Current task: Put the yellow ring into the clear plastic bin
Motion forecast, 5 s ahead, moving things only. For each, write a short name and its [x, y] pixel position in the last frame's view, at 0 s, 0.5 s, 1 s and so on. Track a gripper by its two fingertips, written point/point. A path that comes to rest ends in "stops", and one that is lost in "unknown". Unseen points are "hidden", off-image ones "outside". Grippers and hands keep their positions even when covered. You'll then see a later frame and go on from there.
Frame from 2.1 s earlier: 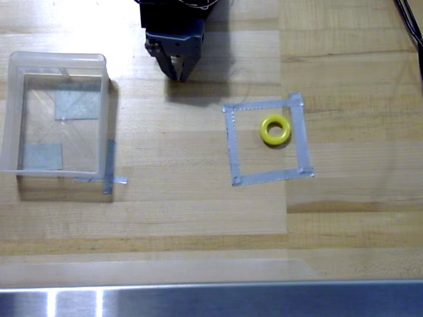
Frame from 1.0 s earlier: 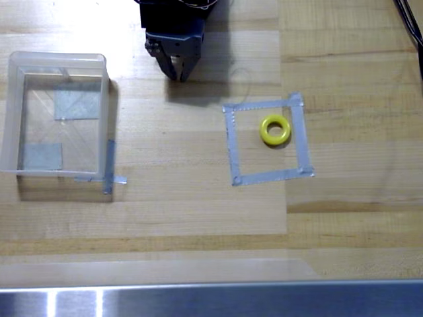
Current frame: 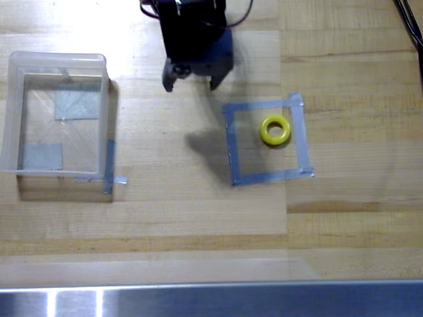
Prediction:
yellow ring: [275, 129] [275, 129] [275, 129] [275, 128] [274, 127] [277, 127] [278, 124] [242, 117] [141, 107] [70, 82] [58, 110]
gripper: [206, 86]/[177, 86] [275, 108]/[247, 112] [269, 128]/[242, 130] [268, 128]/[241, 130] [267, 124]/[241, 127] [269, 127]/[247, 129] [270, 127]/[266, 127] [243, 122]/[240, 122] [120, 106]/[117, 105] [68, 80]/[65, 78] [53, 110]/[51, 107]

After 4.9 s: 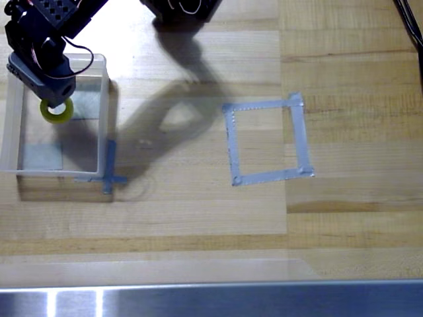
yellow ring: [57, 108] [58, 118] [52, 123] [54, 122] [57, 121] stops
gripper: [52, 108]/[50, 105] [55, 118]/[52, 116] [48, 124]/[45, 121] [51, 123]/[48, 120] [57, 126]/[45, 116] [46, 139]/[29, 127] [102, 129]/[97, 127] [143, 104]/[143, 104] [162, 83]/[162, 83] [171, 74]/[171, 74] [184, 76]/[184, 76]

